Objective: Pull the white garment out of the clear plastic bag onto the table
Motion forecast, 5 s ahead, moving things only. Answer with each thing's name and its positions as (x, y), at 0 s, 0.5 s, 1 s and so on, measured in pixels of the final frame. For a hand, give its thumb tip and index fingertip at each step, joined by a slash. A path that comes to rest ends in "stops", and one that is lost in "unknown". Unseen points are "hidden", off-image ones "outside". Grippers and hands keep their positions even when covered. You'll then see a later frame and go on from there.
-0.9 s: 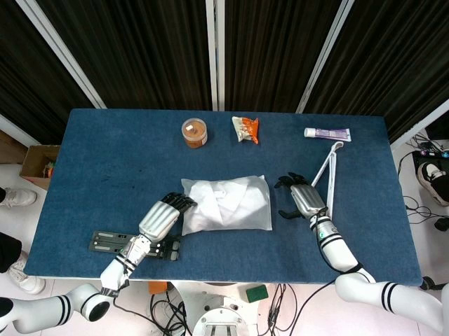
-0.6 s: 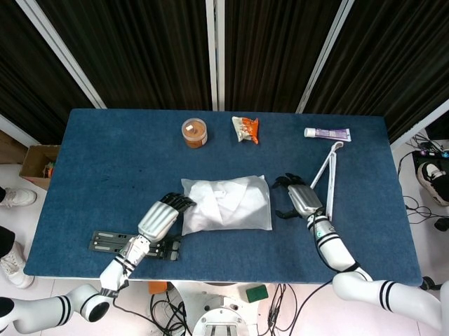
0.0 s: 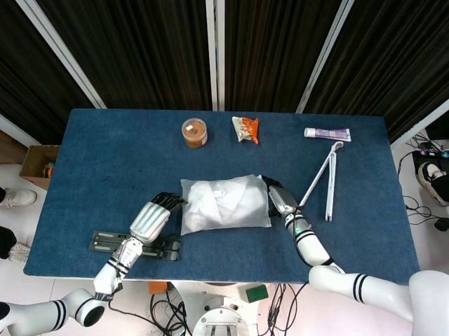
left robot hand: (175, 213)/(187, 202) (170, 212)/(182, 202) (159, 217)/(171, 206) (167, 225)/(178, 217) (169, 230)/(177, 212) (170, 231)/(174, 207) (173, 229)/(177, 210) (177, 227)/(184, 214) (180, 226)/(188, 217) (181, 226)/(190, 217) (177, 223)/(185, 214)
right robot hand: (267, 210)/(261, 181) (257, 208)/(248, 178) (264, 198)/(255, 171) (264, 209)/(257, 182) (263, 214)/(257, 186) (262, 214)/(257, 187) (263, 214)/(257, 186) stops

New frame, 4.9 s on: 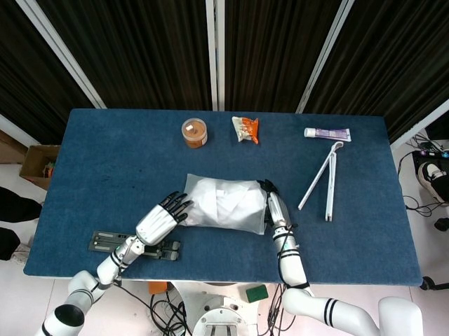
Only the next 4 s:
clear plastic bag: (224, 204) (214, 203) (203, 201) (194, 199) (180, 192) (172, 187) stops
white garment: (226, 204) (221, 203) (220, 201) (232, 200) (269, 195) (299, 191) (301, 193) (296, 194) (296, 194)
left robot hand: (180, 223)/(187, 215) (169, 220)/(175, 210) (157, 213)/(162, 203) (148, 203)/(153, 192) (134, 197)/(138, 185) (127, 195)/(130, 181) (131, 201)/(133, 178) (96, 218)/(95, 188) (61, 230)/(58, 197)
right robot hand: (262, 212)/(256, 183) (256, 207)/(254, 184) (259, 201)/(259, 180) (275, 197)/(273, 175) (331, 178)/(333, 155) (364, 163)/(369, 140) (318, 177)/(321, 148) (315, 200)/(320, 159) (349, 204)/(356, 162)

